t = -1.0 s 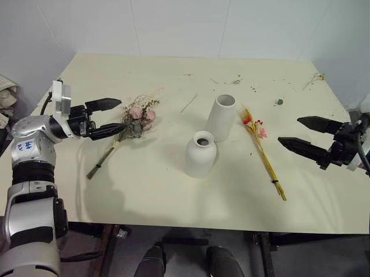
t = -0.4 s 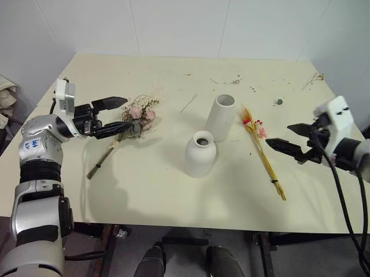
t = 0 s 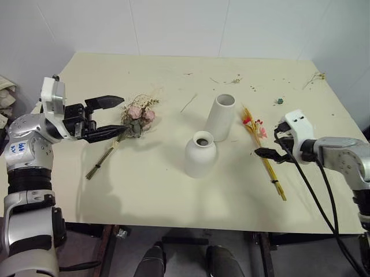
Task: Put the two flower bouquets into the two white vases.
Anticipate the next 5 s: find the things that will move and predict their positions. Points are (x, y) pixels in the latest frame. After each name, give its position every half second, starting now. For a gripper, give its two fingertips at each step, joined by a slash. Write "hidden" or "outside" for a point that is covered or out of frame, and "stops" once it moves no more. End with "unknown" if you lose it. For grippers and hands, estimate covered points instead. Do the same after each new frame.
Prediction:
yellow wheat bouquet: (261, 148) (261, 148) (257, 149) (265, 113) (271, 8) (249, 2) (231, 16) (219, 42) (231, 60) (205, 69) (205, 70)
pink rose bouquet: (128, 129) (127, 129) (127, 129) (126, 129) (123, 130) (121, 130) (119, 132) (118, 132) (121, 131) (120, 131) (123, 130)
left gripper: (124, 100)/(129, 127) (119, 109)/(120, 139) (119, 109)/(120, 140) (117, 108)/(119, 138) (117, 104)/(120, 135) (110, 95)/(116, 125) (97, 98)/(106, 125) (97, 100)/(107, 127) (98, 98)/(109, 125) (103, 95)/(114, 121) (98, 103)/(117, 116)
right gripper: (272, 140)/(254, 151) (258, 156)/(251, 157) (257, 150)/(254, 152) (267, 119)/(264, 121) (270, 18)/(265, 20) (246, 10)/(242, 12) (228, 27)/(224, 28) (217, 56)/(213, 57) (234, 60)/(211, 75) (242, 79)/(223, 101) (243, 113)/(236, 141)

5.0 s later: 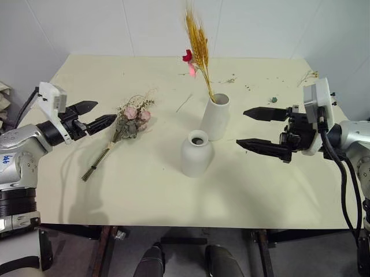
yellow wheat bouquet: (205, 70) (204, 70) (204, 70) (204, 70) (204, 70) (204, 71) (205, 71) (209, 72) (214, 73) (213, 73) (210, 72)
pink rose bouquet: (123, 130) (123, 130) (123, 130) hidden hidden hidden (178, 17) (188, 37) (198, 56) (208, 68) (212, 82)
left gripper: (98, 103)/(117, 116) (120, 142)/(125, 144) (120, 149)/(125, 151) (120, 104)/(123, 104) (120, 46)/(124, 47) (129, 5)/(133, 5) (179, 30)/(182, 31) (206, 63)/(209, 64) (212, 87)/(214, 89) (216, 107)/(219, 110) (212, 110)/(221, 122)
right gripper: (243, 113)/(236, 141) (252, 117)/(244, 143) (254, 116)/(245, 141) (258, 116)/(247, 141) (262, 116)/(251, 141) (267, 119)/(257, 146) (277, 125)/(269, 156) (285, 123)/(280, 160) (287, 123)/(282, 159) (284, 129)/(279, 162) (280, 130)/(274, 164)

